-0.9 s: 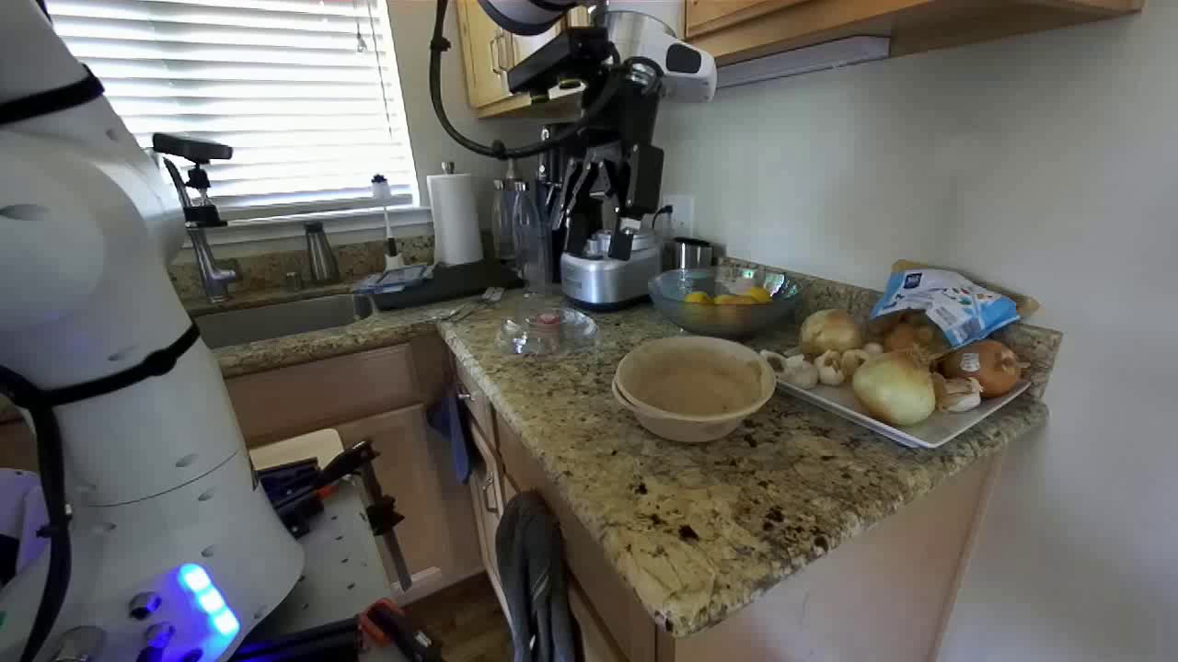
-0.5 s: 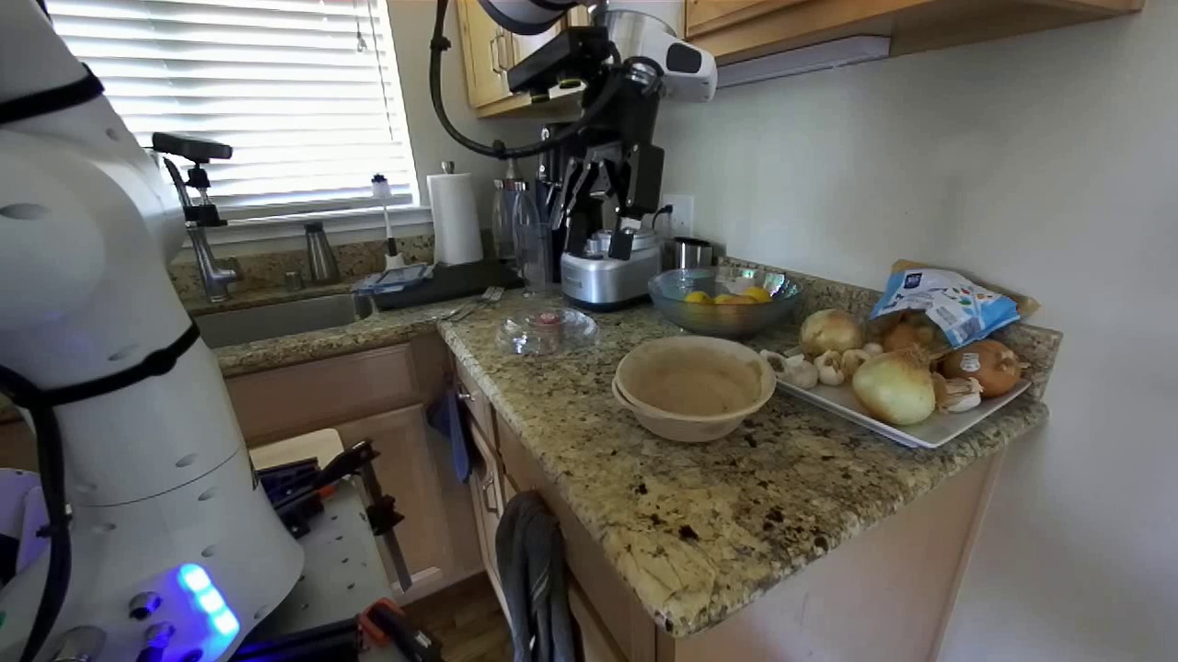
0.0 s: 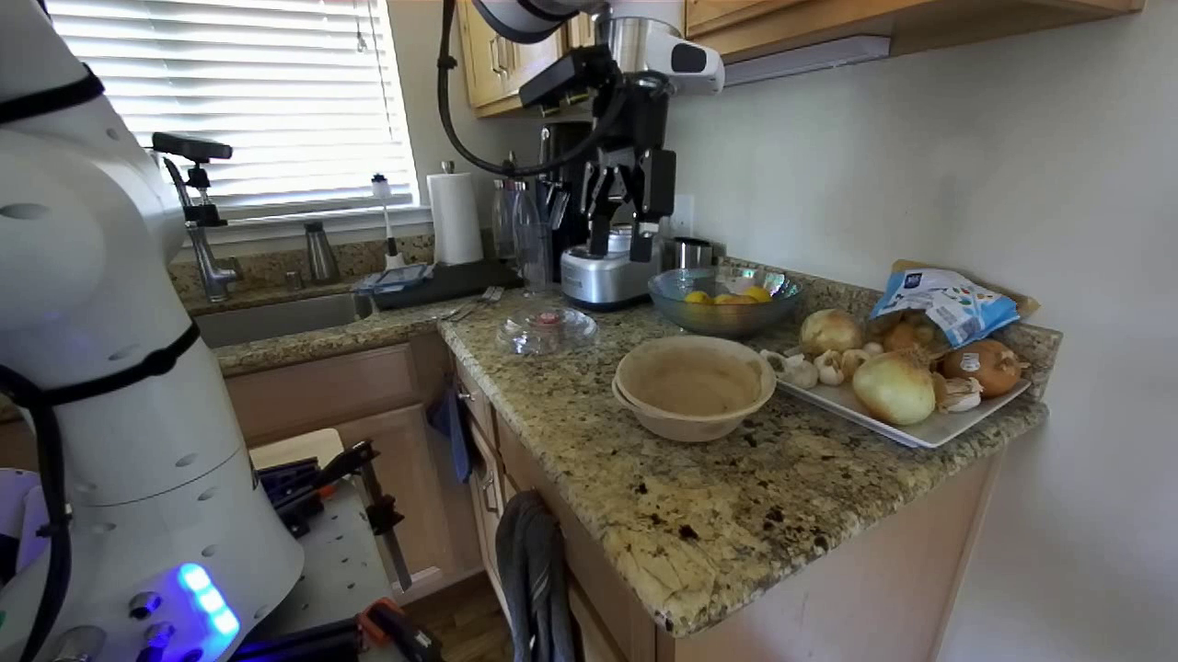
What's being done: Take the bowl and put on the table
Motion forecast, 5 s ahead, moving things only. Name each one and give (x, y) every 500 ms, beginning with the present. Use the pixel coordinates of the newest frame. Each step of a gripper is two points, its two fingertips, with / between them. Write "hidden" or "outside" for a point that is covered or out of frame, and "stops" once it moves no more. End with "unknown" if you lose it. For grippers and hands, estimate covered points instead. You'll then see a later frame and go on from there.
gripper: (641, 261)/(602, 256) (635, 308)/(606, 299) (627, 317)/(601, 309) (631, 338)/(604, 327) (645, 350)/(617, 337) (663, 339)/(631, 331) (664, 346)/(632, 340) (676, 345)/(644, 339) (676, 353)/(649, 347) (675, 354)/(648, 348) (661, 358)/(649, 354)

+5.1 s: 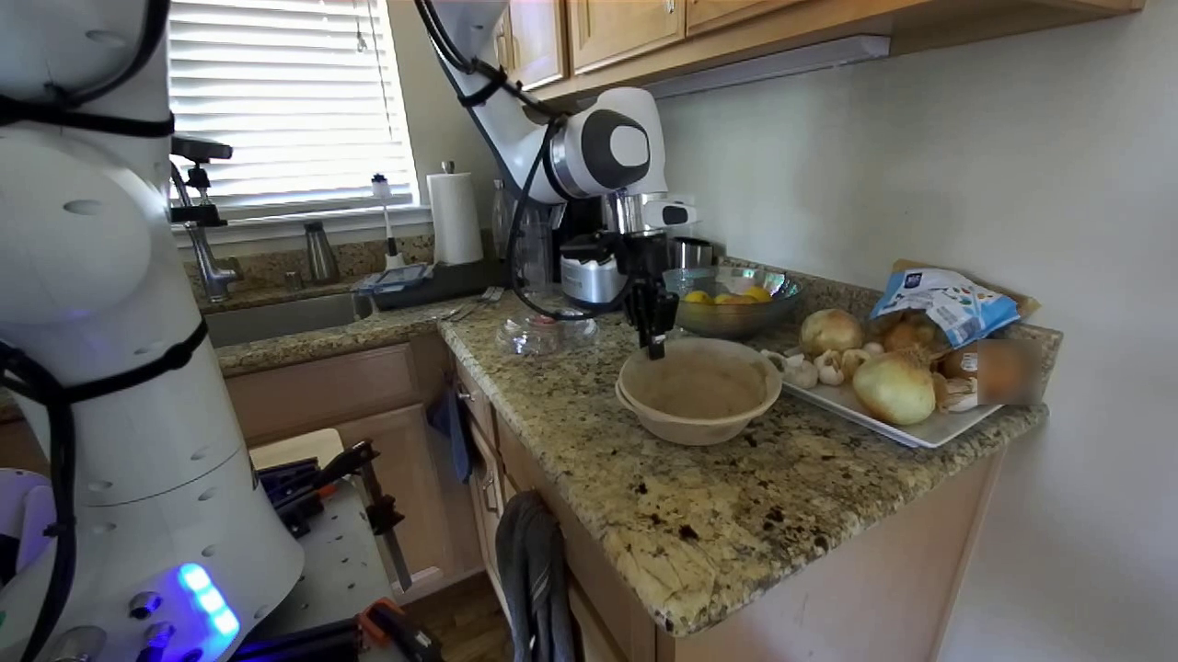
empty beige paper bowl: (699, 384) (693, 379) (695, 365) (688, 345) (659, 317) (627, 297) (588, 312) (575, 333) (580, 344) stops
gripper: (659, 357)/(650, 354) (650, 349)/(648, 348) (652, 323)/(650, 323) (650, 306)/(647, 306) (625, 279)/(622, 280) (575, 266)/(573, 267) (532, 278)/(529, 279) (526, 313)/(523, 313) (531, 329)/(528, 329) (547, 333)/(535, 335) (560, 320)/(526, 326)

